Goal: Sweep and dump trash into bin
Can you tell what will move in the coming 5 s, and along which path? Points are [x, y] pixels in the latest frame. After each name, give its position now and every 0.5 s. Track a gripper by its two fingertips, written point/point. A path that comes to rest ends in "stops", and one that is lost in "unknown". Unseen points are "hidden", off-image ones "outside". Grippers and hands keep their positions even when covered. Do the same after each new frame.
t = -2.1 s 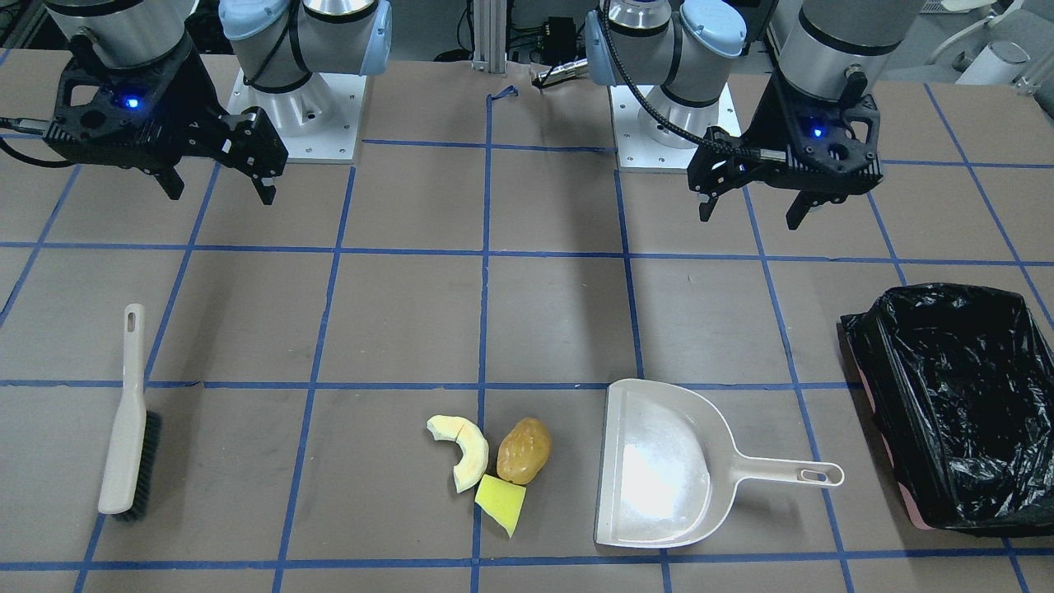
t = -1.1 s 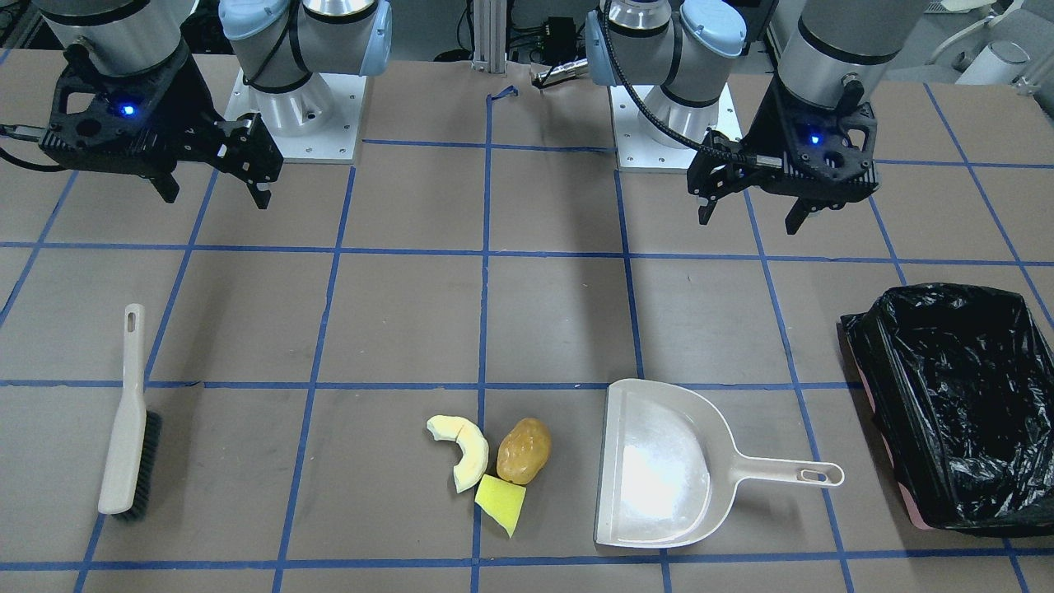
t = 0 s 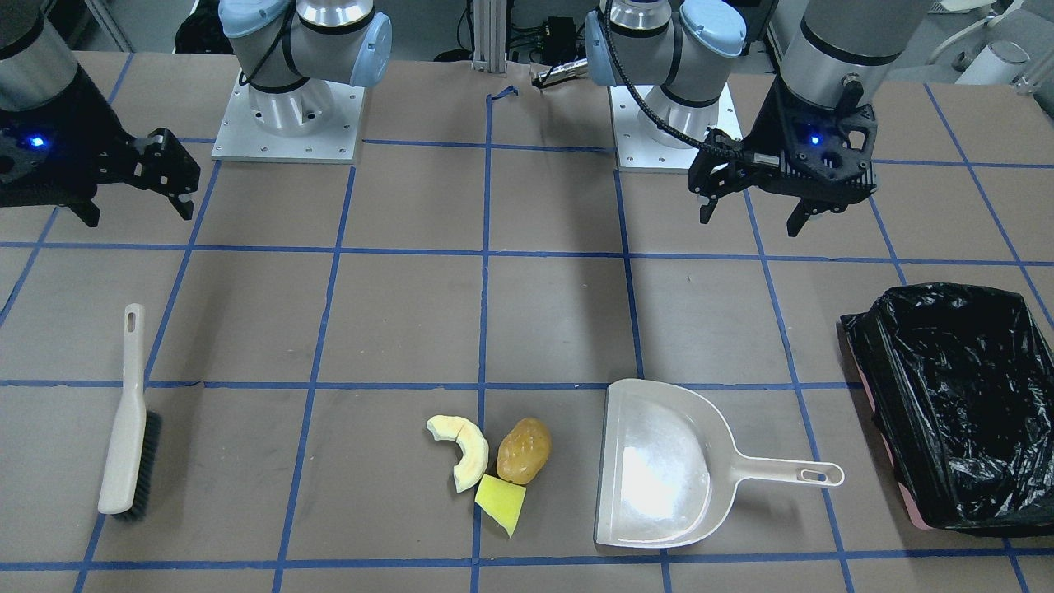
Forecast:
white hand brush with black bristles: [128, 428] [128, 428] [128, 428] [128, 428] [128, 428] [128, 428] [128, 428] [128, 428] [130, 428] [136, 425] [151, 425]
robot's left gripper: [784, 233]/[704, 221] [796, 261]/[718, 238] [826, 378]/[765, 327] [815, 456]/[786, 390] [806, 487]/[788, 421] [805, 499]/[788, 437] [802, 495]/[789, 446] [796, 483]/[789, 459] [800, 487]/[793, 462] [793, 487]/[787, 462] [784, 482]/[779, 458]
robot's right gripper: [173, 217]/[87, 225] [128, 247]/[48, 260] [135, 287]/[59, 303] [147, 312]/[80, 329] [165, 329]/[105, 341] [168, 331]/[115, 340] [164, 334]/[116, 343] [164, 338]/[123, 345] [159, 340]/[130, 345] stops

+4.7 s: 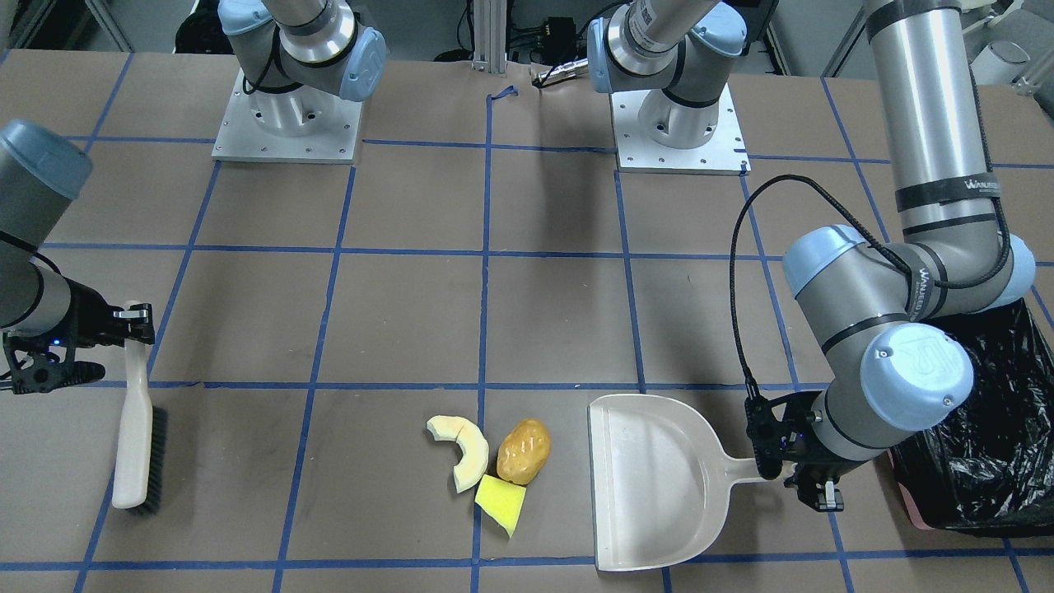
white hand brush with black bristles: [138, 423] [160, 426] [204, 424] [290, 411] [377, 397] [404, 390] [421, 388] [443, 405] [466, 421] [495, 430] [528, 436]
brown potato: [524, 450] [524, 450] [524, 450] [524, 450] [524, 450] [524, 450] [525, 450] [532, 453] [540, 455] [560, 456] [586, 455]
pale curved melon slice: [463, 450] [463, 450] [463, 450] [463, 450] [463, 450] [463, 450] [466, 453] [481, 468] [496, 484] [522, 494] [552, 501]
yellow sponge piece: [501, 502] [501, 502] [501, 502] [501, 502] [501, 502] [501, 502] [503, 506] [515, 523] [527, 540] [540, 551] [554, 559]
robot's right gripper: [153, 338]/[135, 342] [161, 337]/[142, 339] [231, 342]/[213, 342] [340, 337]/[323, 334] [416, 319]/[400, 316] [447, 309]/[431, 306] [451, 311]/[435, 307] [458, 323]/[442, 320] [492, 344]/[475, 341] [522, 349]/[506, 348] [553, 354]/[536, 352]

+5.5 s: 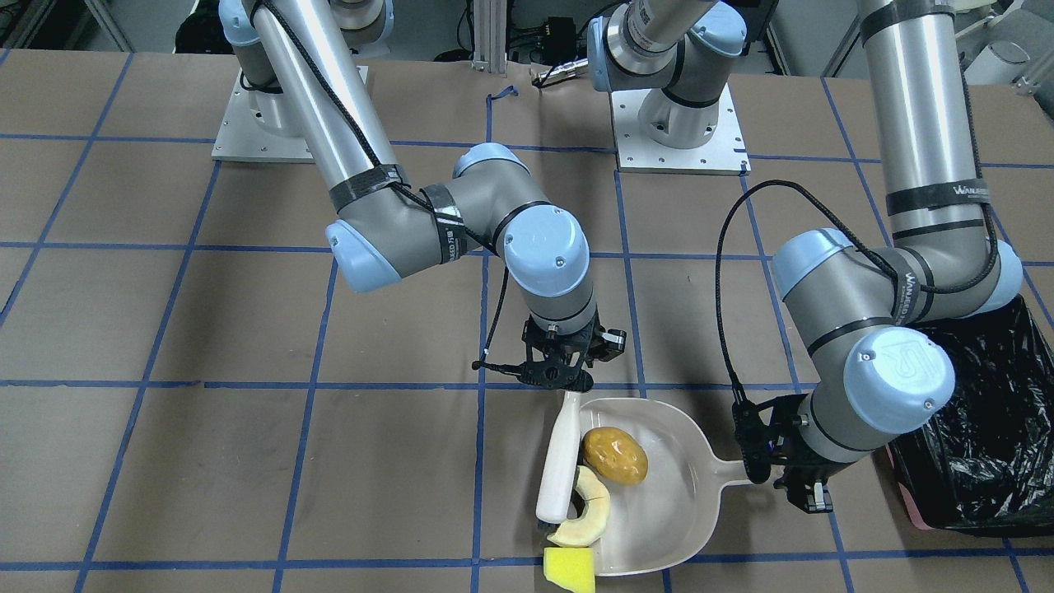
white hand brush with black bristles: [563, 441] [589, 429] [609, 419] [617, 417] [565, 438] [535, 471] [509, 506] [501, 530] [503, 548] [510, 560] [540, 537]
brown potato: [614, 455] [628, 456] [639, 457] [642, 458] [641, 466] [642, 468] [643, 469] [643, 468] [641, 466] stops
pale curved melon slice: [585, 509] [598, 511] [607, 513] [611, 517] [614, 524] [616, 526] [617, 527] [616, 526] [614, 524] [615, 522] [633, 519]
yellow sponge piece: [570, 568] [568, 567] [567, 567] [568, 567] [568, 571] [568, 572] [568, 572] [568, 572] [568, 572] [571, 570] [591, 559]
robot's right gripper: [597, 358]/[580, 356] [629, 345]/[611, 342] [661, 330]/[643, 327] [656, 330]/[638, 326] [606, 336]/[587, 333] [549, 367]/[530, 367] [516, 400]/[497, 401] [508, 429]/[489, 429] [513, 448]/[494, 449] [518, 459]/[500, 459] [537, 448]/[519, 448]

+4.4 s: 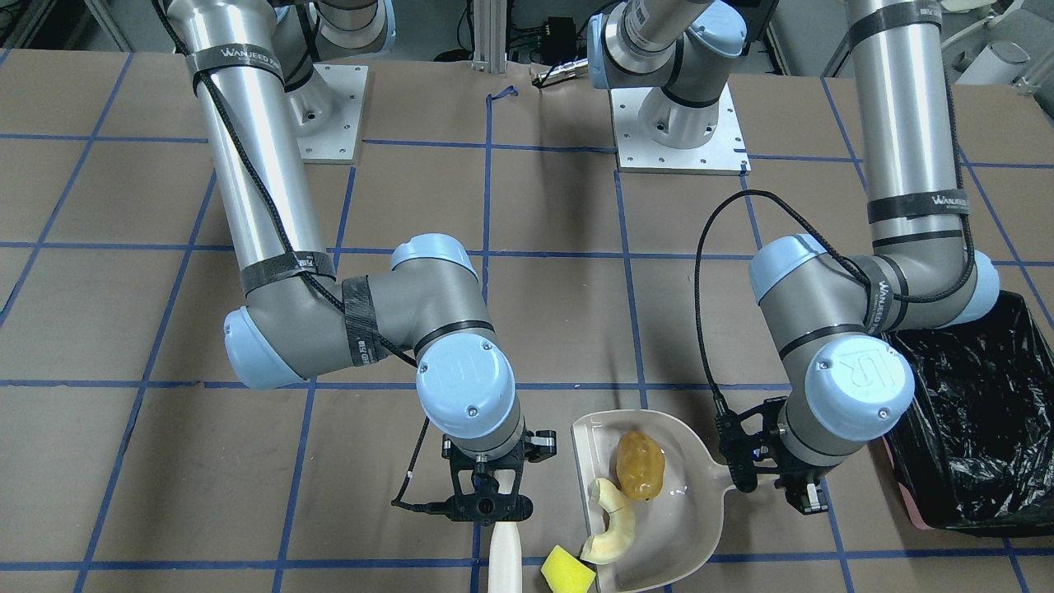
white hand brush with black bristles: [506, 563] [536, 540] [566, 517] [587, 498] [574, 493] [527, 486] [395, 473] [264, 461] [159, 450] [136, 444] [126, 442]
white dustpan: [660, 496] [660, 496] [660, 496] [660, 496] [660, 496] [665, 495] [681, 493] [697, 491] [728, 483] [802, 460] [870, 435]
brown potato: [639, 464] [640, 460] [641, 456] [642, 453] [640, 451] [643, 449] [656, 446] [670, 443] [697, 435] [766, 407] [836, 382]
pale curved melon slice: [613, 522] [631, 520] [648, 517] [663, 515] [667, 511] [675, 508] [693, 506] [711, 504] [743, 496] [821, 468] [889, 441]
yellow sponge piece: [568, 572] [588, 561] [609, 550] [625, 540] [626, 533] [634, 528] [655, 529] [676, 531] [712, 526] [795, 503] [870, 476]
robot's left gripper: [778, 484]/[770, 460] [776, 484]/[768, 460] [776, 484]/[768, 460] [775, 484]/[768, 460] [776, 484]/[768, 460] [777, 484]/[768, 460] [778, 485]/[770, 461] [794, 478]/[784, 454] [840, 458]/[827, 434] [914, 429]/[897, 405] [1013, 371]/[993, 348]
robot's right gripper: [517, 458]/[499, 458] [534, 450]/[515, 450] [562, 428]/[545, 429] [593, 396]/[576, 396] [597, 378]/[580, 378] [561, 391]/[542, 390] [469, 383]/[449, 382] [315, 365]/[294, 362] [205, 350]/[184, 347] [175, 349]/[156, 348] [156, 355]/[137, 355]

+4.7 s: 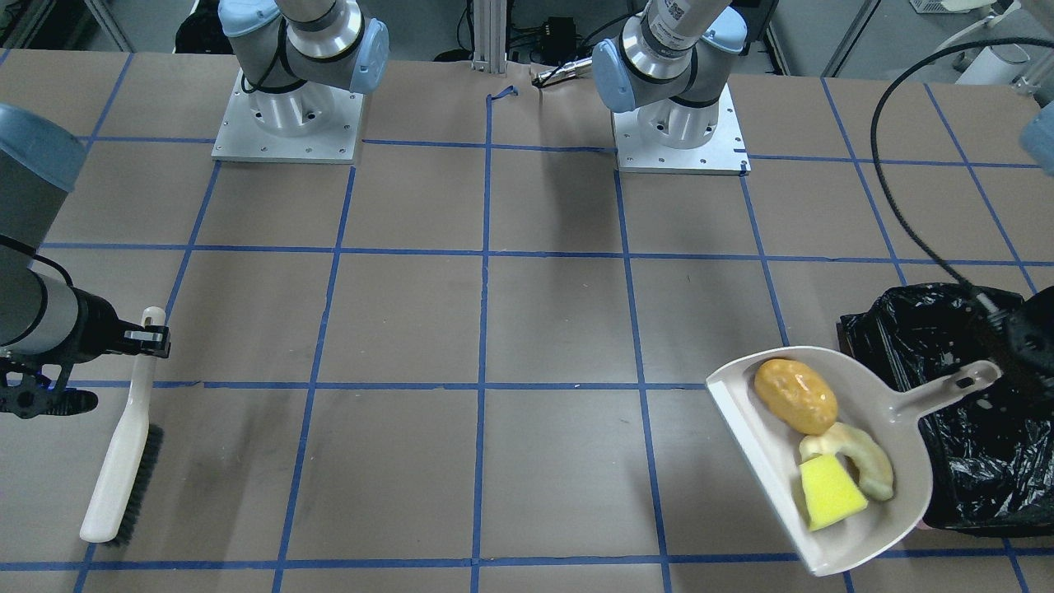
white dustpan: [833, 450] [896, 424] [959, 399] [1021, 374] [1029, 360] [1035, 348] [1037, 342] [1034, 344] [1029, 345] [1014, 342] [1000, 339]
brown potato: [795, 395] [865, 373] [934, 350] [1003, 327] [1011, 317] [1015, 307] [1000, 319] [961, 357] [932, 385] hidden hidden
pale curved melon slice: [853, 456] [915, 430] [977, 404] [1040, 378] [1042, 366] [1041, 354] [1025, 360] [992, 387] [967, 407] hidden hidden
yellow sponge piece: [830, 493] [899, 464] [968, 436] [1038, 408] [1034, 395] [1027, 382] [1010, 391] [984, 424] [963, 450] stops
robot's left gripper: [955, 404]/[937, 379] [1045, 360]/[1024, 337] outside outside outside outside outside outside outside outside outside
robot's right gripper: [168, 351]/[148, 350] [152, 356]/[133, 355] [157, 356]/[139, 356] [156, 357]/[137, 356] [157, 357]/[138, 356] [157, 357]/[138, 356] [163, 357]/[133, 356] [150, 364]/[107, 361] [116, 339]/[38, 331] [159, 249]/[70, 247] [254, 225]/[167, 228]

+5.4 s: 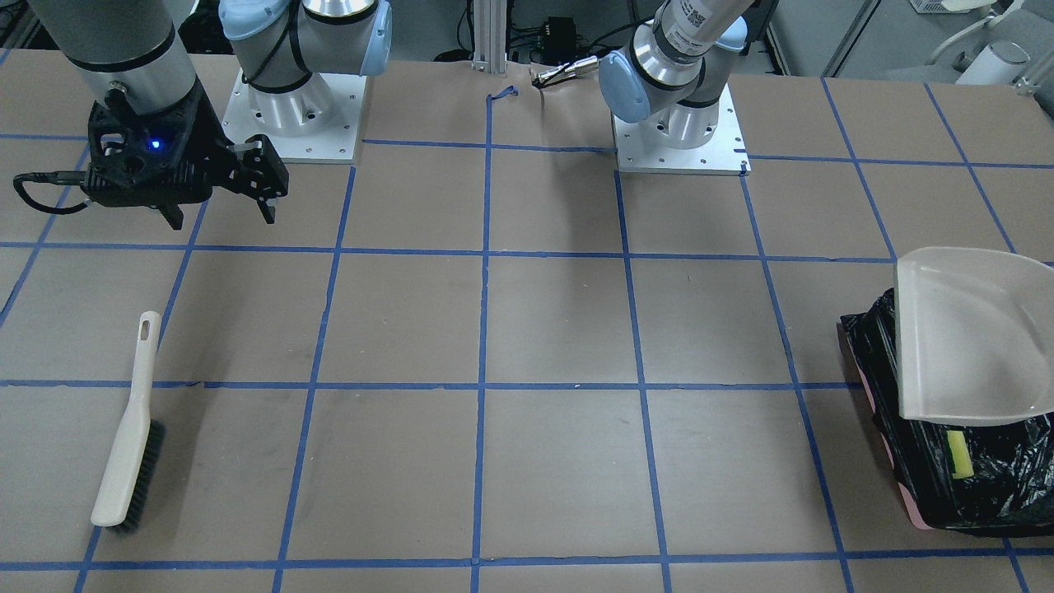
white dustpan: [988, 336] [875, 401] [776, 450] [704, 467] [678, 476] stops
robot's left gripper: outside [1026, 434]/[1018, 407] [886, 482]/[879, 455] [810, 493]/[805, 468] [793, 489]/[789, 465] [802, 499]/[792, 451] [837, 486]/[809, 412] [779, 396]/[723, 330] [772, 264]/[690, 234] [788, 202]/[705, 198] [809, 194]/[728, 193]
robot's right gripper: [271, 221]/[186, 226] [271, 220]/[186, 224] [272, 211]/[189, 215] [269, 216]/[184, 220] [277, 221]/[192, 228] [297, 218]/[214, 229] [294, 211]/[212, 221] [288, 200]/[206, 208] stops

